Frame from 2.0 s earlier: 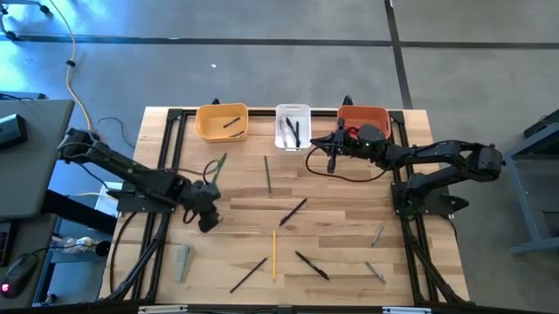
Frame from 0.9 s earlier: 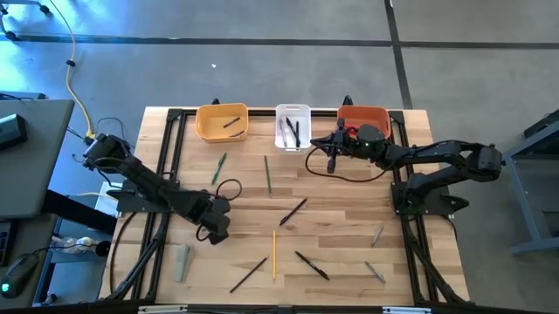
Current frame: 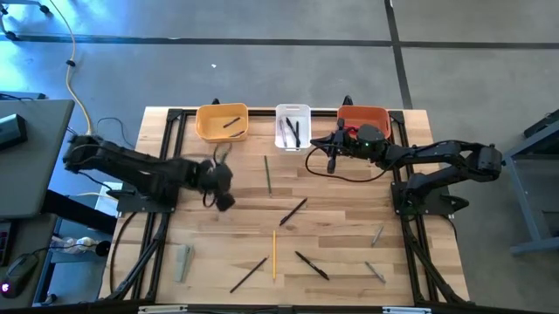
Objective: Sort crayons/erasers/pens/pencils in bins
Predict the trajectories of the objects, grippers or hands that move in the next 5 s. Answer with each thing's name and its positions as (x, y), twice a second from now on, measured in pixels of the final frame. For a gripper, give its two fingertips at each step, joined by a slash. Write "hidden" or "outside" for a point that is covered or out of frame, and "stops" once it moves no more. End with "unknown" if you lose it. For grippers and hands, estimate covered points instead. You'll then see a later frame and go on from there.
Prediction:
robot's left gripper: (228, 186)/(229, 187) (233, 121)/(234, 122) (234, 114)/(235, 114) (233, 119)/(234, 120) (234, 113)/(236, 115) (251, 130)/(251, 130) (249, 146)/(249, 146) (248, 148)/(248, 148) (239, 162)/(239, 162) stops
robot's right gripper: (310, 142)/(310, 142) (310, 142)/(310, 142) (310, 143)/(310, 143) (310, 143)/(310, 142) (310, 143)/(310, 143) (318, 143)/(318, 143) (323, 160)/(323, 160) (299, 169)/(299, 169) (278, 178)/(282, 175) (266, 181)/(273, 177) (274, 181)/(278, 178)

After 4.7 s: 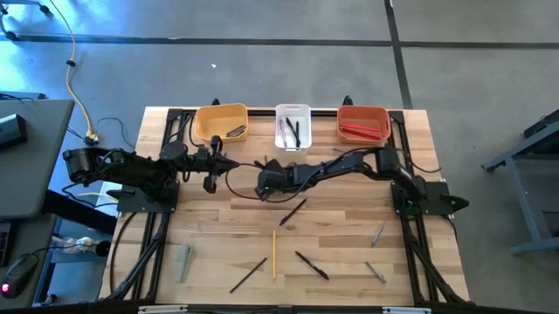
green pencil: (267, 174) (267, 174) hidden hidden hidden hidden hidden hidden (359, 130) stops
robot's right gripper: (267, 181)/(273, 177) (279, 182)/(281, 180) (291, 182)/(292, 181) (302, 171)/(303, 169) (354, 131)/(355, 129) (370, 123)/(371, 122) (367, 128)/(368, 127) (367, 132)/(368, 129) (367, 123)/(368, 121) (347, 138)/(347, 138) (343, 174)/(343, 174)

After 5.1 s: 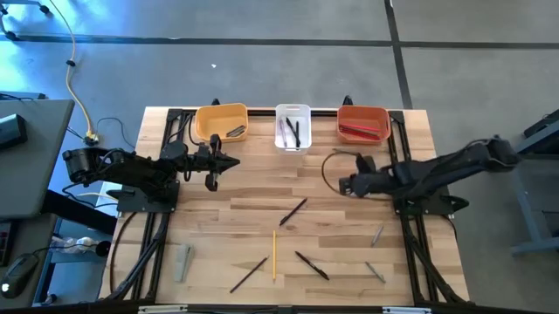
light gray crayon: (377, 235) hidden hidden hidden hidden hidden hidden hidden hidden hidden (296, 163)
robot's left gripper: (240, 162)/(240, 162) (240, 162)/(240, 162) (240, 162)/(240, 162) (240, 163)/(240, 163) (240, 163)/(240, 163) (240, 163)/(240, 163) (240, 163)/(240, 163) (240, 163)/(240, 163) (240, 164)/(240, 164) (245, 161)/(245, 161) (257, 168)/(257, 169)
robot's right gripper: (345, 181)/(345, 181) (361, 221)/(361, 221) (372, 239)/(379, 240) (372, 239)/(379, 240) (371, 239)/(377, 240) (371, 238)/(376, 239) (364, 234)/(369, 234) (367, 232)/(371, 233) (367, 232)/(368, 232) (339, 197)/(339, 197) (295, 165)/(295, 165)

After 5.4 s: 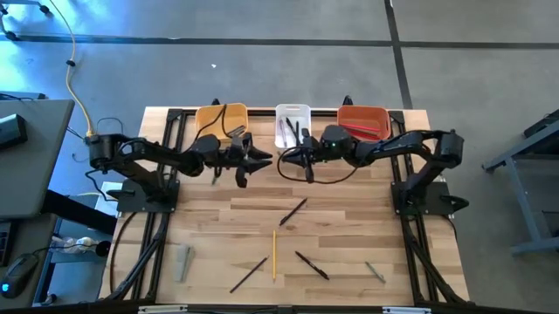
light gray crayon: (279, 157) (279, 159) (280, 160) (280, 161) (278, 160) (270, 156) (257, 148) (243, 137) hidden hidden hidden
robot's left gripper: (272, 157)/(272, 162) (274, 154)/(274, 162) (280, 155)/(280, 161) (280, 158)/(280, 158) (279, 155)/(279, 156) (273, 153)/(273, 153) (262, 151)/(262, 151) (243, 140)/(244, 141) (228, 119)/(229, 120) (234, 112)/(234, 112) (234, 114)/(235, 114)
robot's right gripper: (282, 160)/(282, 160) (281, 161)/(281, 161) (280, 164)/(280, 164) (280, 163)/(280, 163) (282, 164)/(281, 155) (299, 159)/(300, 148) (301, 154)/(301, 153) (301, 152)/(301, 152) (302, 147)/(302, 147) (304, 140)/(304, 140) (303, 139)/(303, 139)

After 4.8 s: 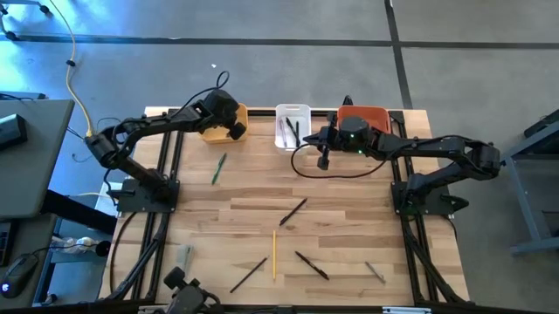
robot's left gripper: (234, 114)/(235, 114) (235, 114)/(235, 114) (237, 118)/(237, 118) (231, 118)/(232, 118) (227, 109)/(229, 111) (236, 122)/(236, 122) (241, 153)/(241, 153) (242, 167)/(242, 167) (243, 176)/(243, 176) stops
robot's right gripper: (303, 139)/(303, 139) (303, 138)/(303, 138) (303, 138)/(303, 138) (302, 137)/(302, 137) (303, 136)/(303, 136) (309, 132)/(309, 132) (309, 150)/(309, 150) (307, 183)/(307, 183) (303, 209)/(303, 209) (294, 219)/(293, 216) (296, 210)/(294, 204)

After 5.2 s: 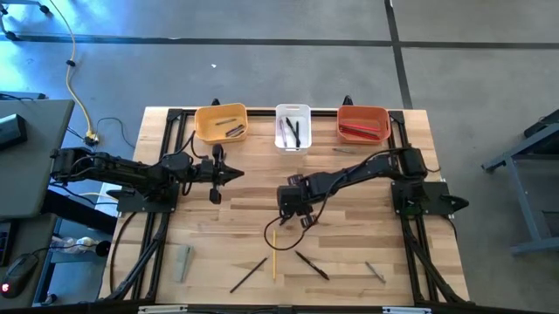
black pen: (293, 211) (290, 204) (286, 197) (286, 177) (291, 137) (296, 131) (296, 132) (294, 133) (292, 132) stops
robot's right gripper: (298, 208)/(296, 202) (299, 208)/(298, 204) (288, 205)/(288, 205) (286, 165)/(286, 165) (292, 121)/(293, 121) (296, 131)/(296, 130) (294, 131)/(297, 129) (293, 130)/(295, 128) (314, 151)/(314, 151) (301, 149)/(301, 149) (297, 149)/(297, 149)

